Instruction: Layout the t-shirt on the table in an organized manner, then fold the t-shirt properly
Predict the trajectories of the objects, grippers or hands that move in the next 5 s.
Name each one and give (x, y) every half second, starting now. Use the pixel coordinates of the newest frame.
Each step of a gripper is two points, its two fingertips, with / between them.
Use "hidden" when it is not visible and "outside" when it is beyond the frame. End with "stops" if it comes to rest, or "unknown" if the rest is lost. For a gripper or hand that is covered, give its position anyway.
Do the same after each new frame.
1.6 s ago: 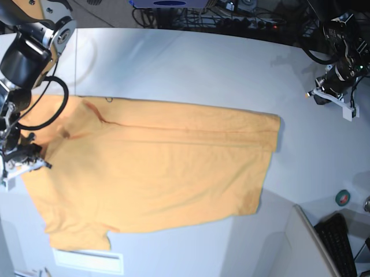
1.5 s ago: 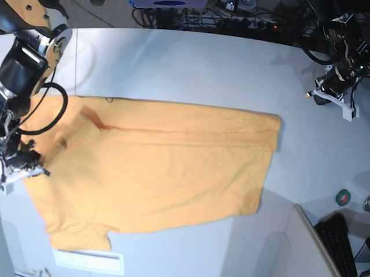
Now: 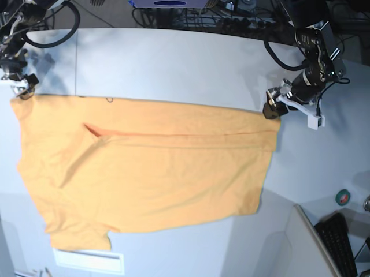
orange t-shirt: (139, 164) (141, 166) (143, 167) (145, 168) (148, 145) (151, 126) (154, 121) stops
robot's left gripper: (287, 109)/(266, 116) (274, 118)/(262, 123) (269, 117)/(269, 117) (282, 122)/(281, 122) (287, 98)/(286, 98) (288, 69)/(287, 69) (294, 70)/(294, 71) (294, 71)/(294, 71) (327, 67)/(310, 73) (337, 96)/(329, 98) (295, 114)/(295, 114)
robot's right gripper: (23, 101)/(15, 85) (24, 103)/(17, 87) (23, 115)/(18, 99) (19, 129)/(19, 129) (20, 116)/(20, 116) (27, 72)/(26, 71) (35, 58)/(35, 58) (40, 54)/(40, 53) (32, 61)/(22, 52) outside (23, 161)/(13, 152)

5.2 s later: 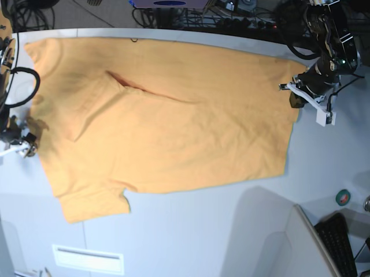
robot's left gripper: (293, 107)/(293, 107) (296, 105)/(296, 105) (296, 106)/(296, 106) (296, 104)/(295, 104) (295, 105)/(295, 105) (295, 106)/(295, 106) (294, 102)/(294, 102) (296, 102)/(296, 102) (298, 102)/(298, 102) (307, 145)/(287, 152) (281, 157)/(273, 160)
robot's right gripper: (31, 157)/(19, 147) (39, 157)/(29, 150) (37, 150)/(33, 148) (38, 152)/(37, 152) (48, 130)/(48, 130) (64, 115)/(59, 114) (52, 158)/(41, 152) (54, 152)/(45, 145) (54, 149)/(54, 149) stops

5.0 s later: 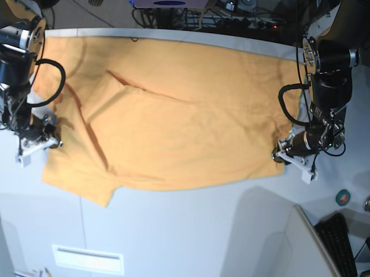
orange t-shirt: (160, 115) (164, 113) (161, 108) (157, 105) (156, 103) (156, 103) (156, 103) (157, 103) (157, 103) (159, 104) (161, 104)
robot's left gripper: (281, 157)/(273, 160) (287, 160)/(287, 160) (287, 134)/(287, 134) (274, 108)/(273, 108) (263, 92)/(263, 91) (258, 88)/(255, 84) (264, 86)/(248, 74) (307, 103)/(301, 110) (296, 121)/(288, 128) (281, 121)/(280, 122) (281, 150)/(280, 149)

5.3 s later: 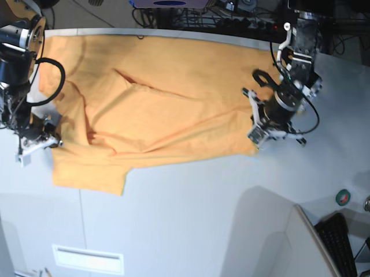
orange t-shirt: (158, 103) (155, 103) (154, 103) (154, 103) (154, 103) (154, 103) (154, 103) (154, 103) (158, 104) (162, 108) (163, 114)
robot's left gripper: (257, 143)/(256, 142) (237, 88)/(237, 87) (243, 90)/(232, 68) (255, 119)/(237, 106) (246, 95)/(237, 87) (238, 95)/(229, 87) (237, 81)/(228, 74) (236, 81)/(229, 74) (243, 108)/(242, 108) (274, 149)/(274, 149) (277, 164)/(277, 163)
robot's right gripper: (54, 147)/(54, 147) (54, 147)/(54, 147) (54, 147)/(54, 147) (54, 146)/(54, 146) (54, 146)/(54, 146) (54, 146)/(54, 146) (54, 146)/(54, 146) (54, 146)/(54, 146) (54, 146)/(54, 146) (55, 165)/(55, 165) (49, 181)/(48, 181)

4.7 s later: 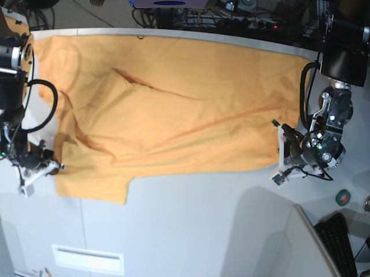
orange t-shirt: (162, 111) (163, 115) (163, 113) (162, 110) (162, 103) (163, 93) (164, 89) (165, 86) (165, 83) (164, 78) (164, 76)
robot's left gripper: (281, 153)/(280, 152) (277, 175)/(276, 175) (293, 184)/(292, 184) (282, 171)/(281, 171) (284, 153)/(284, 152) (300, 132)/(299, 131) (302, 126)/(302, 125) (306, 108)/(306, 108) (308, 93)/(307, 92) (307, 86)/(306, 85) (308, 86)/(307, 85)
robot's right gripper: (55, 174)/(54, 174) (45, 188)/(44, 188) (47, 188)/(47, 188) (49, 185)/(49, 185) (37, 163)/(36, 163) (41, 138)/(41, 138) (44, 118)/(44, 118) (47, 90)/(47, 90) (47, 88)/(47, 88) (49, 78)/(48, 78) (53, 74)/(47, 74)

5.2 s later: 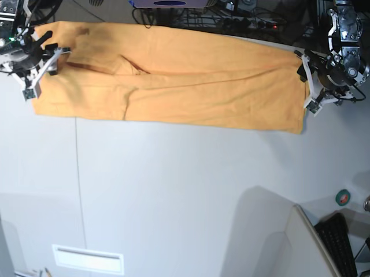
orange t-shirt: (164, 76) (164, 76) (164, 87) (155, 126) (153, 125) (153, 125) (153, 125) (179, 123) (175, 123) (164, 124) (153, 124)
robot's left gripper: (320, 92)/(304, 80) (309, 94)/(309, 94) (283, 96)/(283, 96) (271, 130)/(271, 130) (318, 145)/(317, 145) (303, 132)/(281, 135) (290, 132)/(281, 134) (308, 135)/(307, 135) (289, 138)/(288, 138) (218, 145)/(217, 145) (192, 136)/(191, 136)
robot's right gripper: (55, 77)/(42, 79) (53, 96)/(53, 96) (62, 88)/(62, 88) (49, 128)/(49, 128) (40, 145)/(40, 145) (37, 140)/(37, 140) (37, 138)/(37, 138) stops

